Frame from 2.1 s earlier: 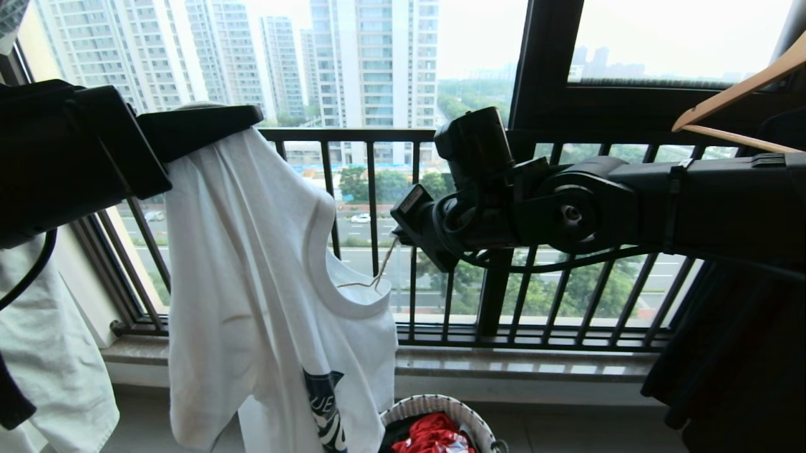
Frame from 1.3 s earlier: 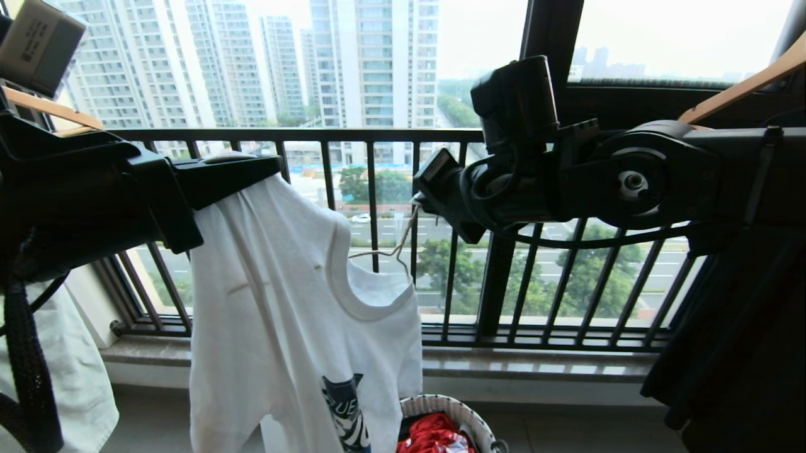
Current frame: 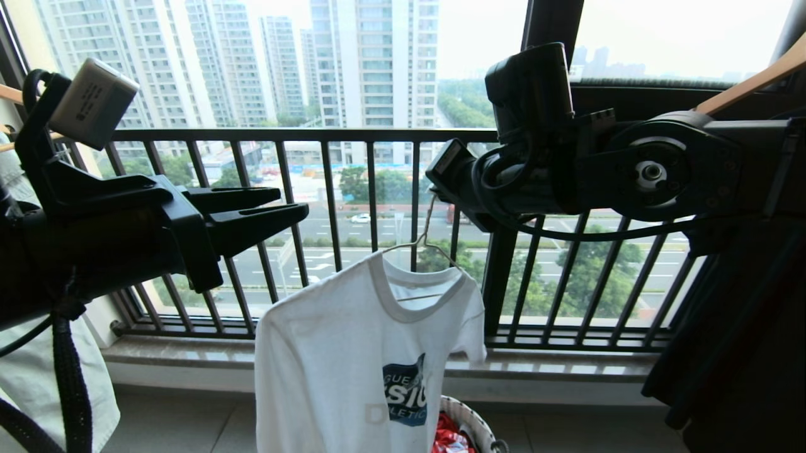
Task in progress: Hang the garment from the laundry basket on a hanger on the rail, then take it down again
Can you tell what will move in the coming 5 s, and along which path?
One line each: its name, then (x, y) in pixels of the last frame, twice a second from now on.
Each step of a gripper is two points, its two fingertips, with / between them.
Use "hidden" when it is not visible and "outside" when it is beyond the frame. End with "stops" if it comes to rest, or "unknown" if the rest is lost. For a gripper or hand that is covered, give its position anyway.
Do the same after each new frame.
white printed T-shirt: (361, 371) (367, 371) (374, 371) (375, 371) (374, 372) (375, 372) (375, 371) (379, 371) stops
thin wire hanger: (394, 269) (399, 266) (403, 267) (404, 265) (403, 268) (402, 267) (403, 266) (404, 265) stops
robot's left gripper: (278, 190)/(305, 205) (268, 184)/(311, 209) (284, 202)/(313, 217) (310, 229)/(311, 230) (319, 227)/(335, 239) (346, 242)/(375, 269) (357, 254)/(389, 285) (361, 262)/(394, 294) (368, 271)/(387, 290) (378, 275)/(380, 278) (378, 275)/(380, 278)

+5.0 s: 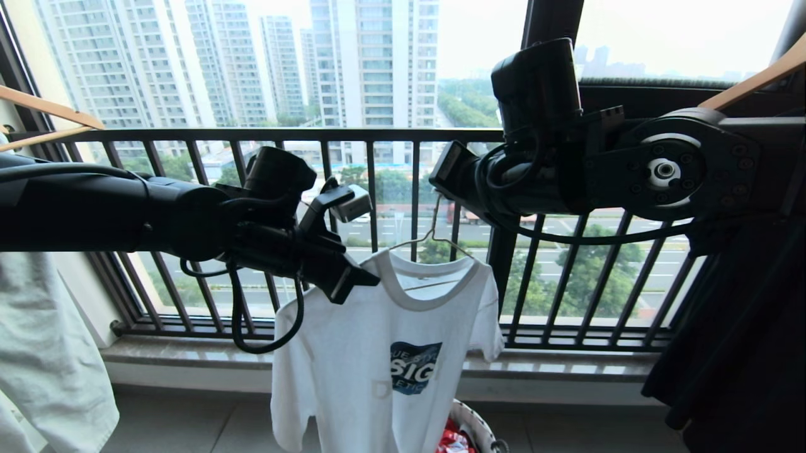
white printed T-shirt: (384, 370) (384, 369) (384, 367) (384, 365) (367, 354) (349, 344) (349, 346) (353, 354) (359, 364) (359, 377) (356, 380)
thin wire hanger: (408, 260) (406, 259) (405, 255) (404, 251) (382, 232) (360, 214) (358, 213) (367, 225) (379, 235) (384, 236) (387, 230)
robot's left gripper: (378, 275)/(380, 278) (378, 273)/(380, 275) (376, 270)/(379, 272) (374, 265)/(376, 267) (353, 254)/(356, 255) (328, 247)/(331, 248) (324, 250)/(328, 251) (329, 264)/(332, 266) (333, 284)/(336, 287) (323, 290)/(327, 293) (322, 292)/(325, 295)
robot's right gripper: (438, 189)/(440, 190) (429, 186)/(448, 199) (420, 183)/(463, 208) (423, 170)/(484, 199) (446, 146)/(515, 177) (457, 165)/(514, 183) (484, 181)/(486, 181) (486, 184)/(487, 184) (504, 174)/(506, 175) (532, 159)/(533, 160) (549, 154)/(550, 154)

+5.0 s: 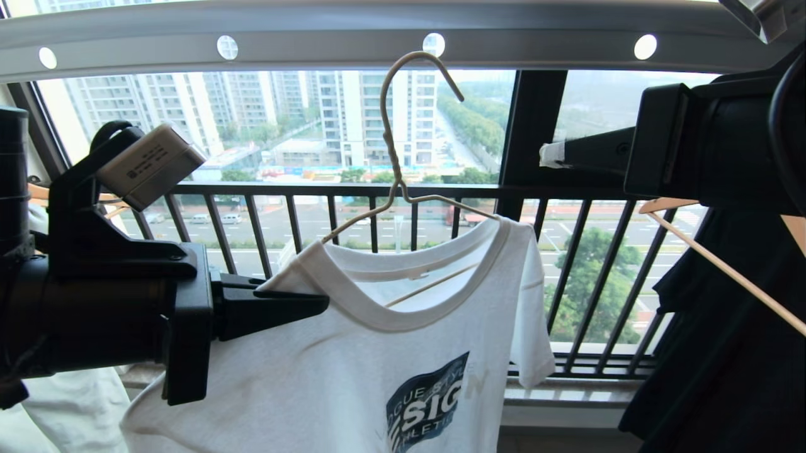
white printed T-shirt: (356, 380) (355, 380) (356, 381) (329, 383) (247, 364) (159, 340) (103, 329) (88, 327) (104, 330) (118, 329) (112, 327)
thin wire hanger: (387, 230) (389, 227) (387, 223) (351, 228) (230, 214) (96, 200) (28, 200) (16, 196) (35, 196) (50, 196) (50, 190)
robot's left gripper: (322, 292)/(325, 295) (322, 292)/(325, 296) (323, 294)/(326, 298) (288, 296)/(290, 301) (164, 288)/(169, 291) (44, 275)/(52, 276) outside outside/(5, 266) (19, 256)/(29, 254) (32, 250)/(41, 249) (32, 232)/(41, 231)
robot's right gripper: (549, 154)/(550, 154) (554, 156)/(555, 156) (561, 156)/(562, 156) (573, 136)/(575, 136) (573, 135)/(574, 135) (560, 148)/(561, 148) (548, 159)/(549, 159) (531, 174)/(533, 174) (524, 178)/(526, 178) stops

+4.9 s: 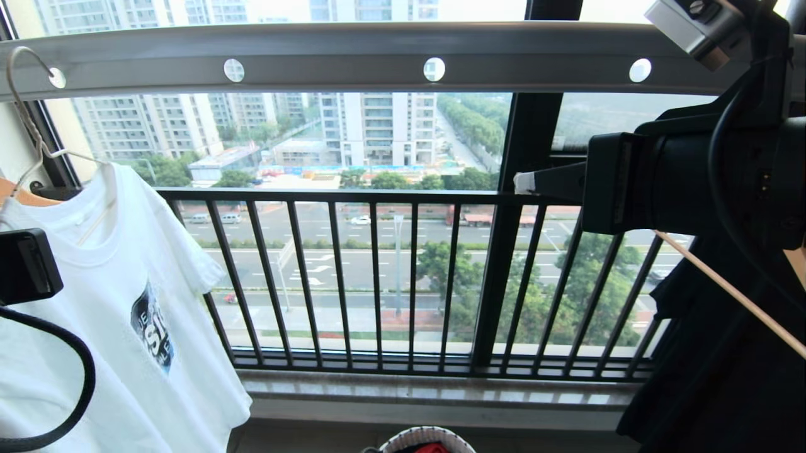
white printed T-shirt: (113, 327) (110, 325) (120, 327) (136, 329) (139, 330) (138, 330) (143, 331) (154, 326) (154, 325) (140, 332) (132, 335)
thin wire hanger: (50, 190) (50, 190) (67, 199) (77, 206) (79, 211) (83, 211) (91, 211) (104, 207) (104, 205) (92, 212) (84, 215)
robot's left gripper: (33, 241)/(43, 240) (37, 238)/(46, 237) (58, 233)/(67, 232) (69, 254)/(78, 253) (76, 261)/(84, 260) (45, 263)/(102, 253) (7, 284)/(106, 270) outside/(21, 244) outside outside outside
robot's right gripper: (523, 181)/(524, 181) (522, 184)/(524, 184) (522, 184)/(524, 184) (522, 184)/(524, 184) (522, 184)/(524, 184) (522, 186)/(523, 186) (519, 190)/(521, 189) (516, 193)/(517, 193) (513, 196)/(515, 196) (508, 199)/(509, 199) (494, 214)/(495, 214)

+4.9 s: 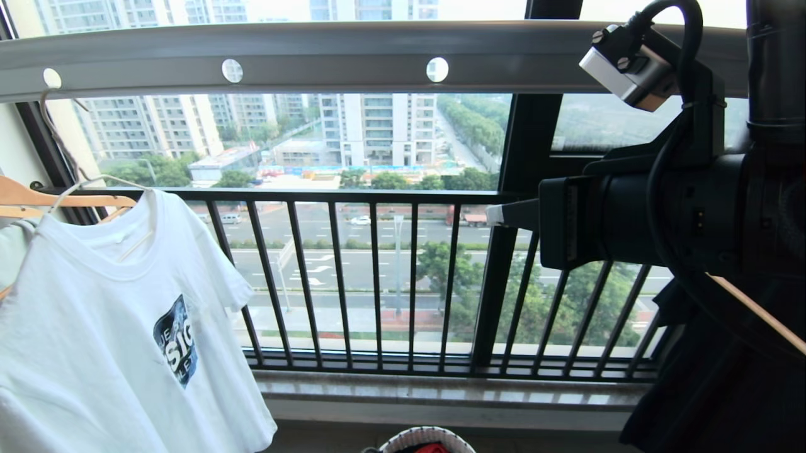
white printed T-shirt: (132, 336) (131, 331) (133, 333) (137, 330) (144, 328) (146, 328) (142, 327) (137, 326) (133, 324) (133, 333) (137, 337)
thin wire hanger: (84, 215) (83, 213) (88, 212) (97, 208) (100, 206) (97, 207) (84, 208) (71, 209) (61, 210) (75, 214) (90, 209)
robot's left gripper: outside outside outside outside/(78, 436) (48, 423)/(110, 417) (77, 406)/(81, 406) (77, 448)/(81, 448) outside outside outside outside
robot's right gripper: (494, 212)/(496, 211) (488, 222)/(489, 222) (485, 224)/(486, 224) (487, 229)/(488, 229) (501, 219)/(502, 219) (516, 208)/(517, 207) (514, 210)/(515, 210) (514, 208)/(515, 208) (516, 206)/(518, 206) (521, 202)/(522, 202) (537, 187)/(538, 186)

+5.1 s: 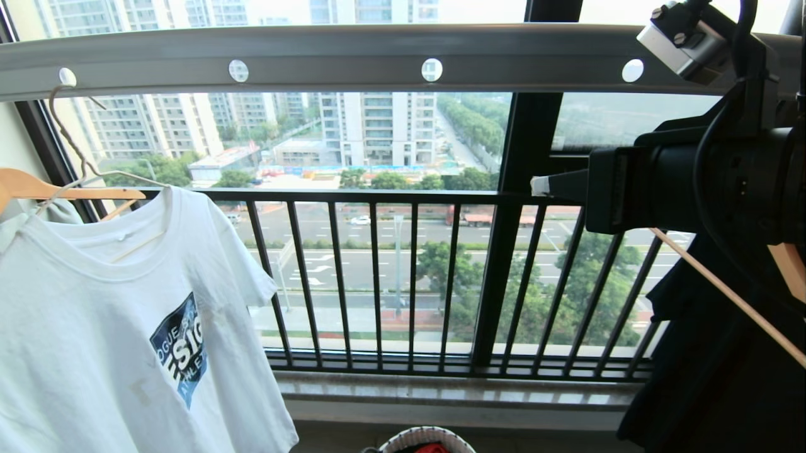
white printed T-shirt: (137, 337) (151, 318) (146, 317) (130, 344) (135, 347) (151, 332) (152, 328) (155, 328) (159, 330) (150, 347) (151, 352)
thin wire hanger: (92, 209) (117, 197) (103, 201) (69, 219) (59, 223) (88, 214) (99, 206) (99, 203) (93, 209) (68, 220) (67, 224)
robot's right gripper: (540, 184)/(541, 184) (548, 177)/(550, 177) (550, 175)/(551, 175) (564, 164)/(565, 164) (571, 159)/(573, 159) (591, 154)/(592, 154) (776, 43)/(777, 44) outside outside outside outside

